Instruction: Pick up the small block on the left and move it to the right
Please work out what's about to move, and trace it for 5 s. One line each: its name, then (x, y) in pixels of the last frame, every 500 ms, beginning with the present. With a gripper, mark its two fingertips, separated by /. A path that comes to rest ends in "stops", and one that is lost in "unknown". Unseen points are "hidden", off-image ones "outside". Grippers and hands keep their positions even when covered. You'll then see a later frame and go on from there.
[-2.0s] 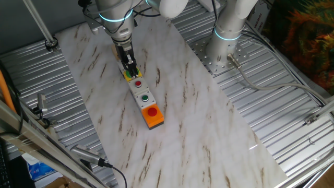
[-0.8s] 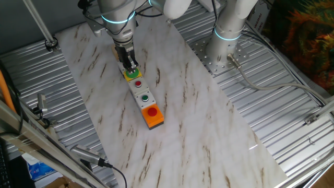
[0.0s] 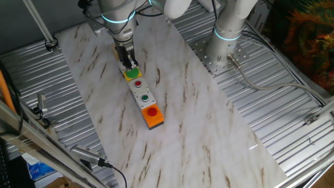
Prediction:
gripper: (129, 69)/(129, 69) (126, 58)/(126, 58) (120, 47)/(120, 47) (113, 44)/(113, 44) (113, 48)/(113, 48) (112, 46)/(111, 45) (114, 48)/(110, 44) (116, 51)/(109, 43) (119, 55)/(110, 43) (119, 58)/(111, 46) (119, 57)/(112, 48)

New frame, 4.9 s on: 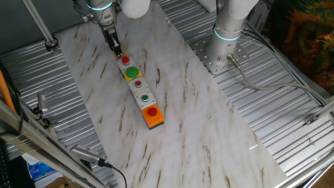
small wooden block: (120, 51) (120, 48) (119, 45) (118, 40) (118, 43) (121, 55) (128, 69) (139, 84) (141, 87) stops
gripper: (119, 57)/(112, 47) (118, 53)/(113, 46) (118, 43)/(112, 36) (115, 41)/(110, 34) (114, 47)/(109, 39) (117, 60)/(112, 51) (124, 78)/(119, 68) (138, 90)/(133, 80) stops

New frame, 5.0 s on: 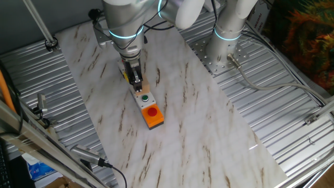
small wooden block: (141, 87) (141, 86) (141, 86) (141, 86) (142, 85) (143, 91) (148, 103) (154, 116) (158, 124) (162, 131) (163, 133)
gripper: (138, 90)/(133, 80) (138, 90)/(133, 80) (139, 89)/(132, 80) (139, 89)/(131, 80) (140, 89)/(132, 80) (142, 96)/(135, 87) (144, 109)/(137, 98) (150, 122)/(144, 110) (155, 132)/(149, 119) (160, 138)/(154, 126) (160, 140)/(154, 128)

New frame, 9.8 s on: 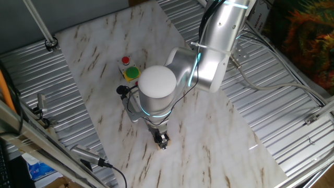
gripper: (161, 144)/(155, 133) (161, 144)/(155, 133) (162, 144)/(153, 130) (162, 142)/(153, 128) (159, 127)/(155, 121) (155, 105)/(155, 105) (148, 92)/(148, 92) stops

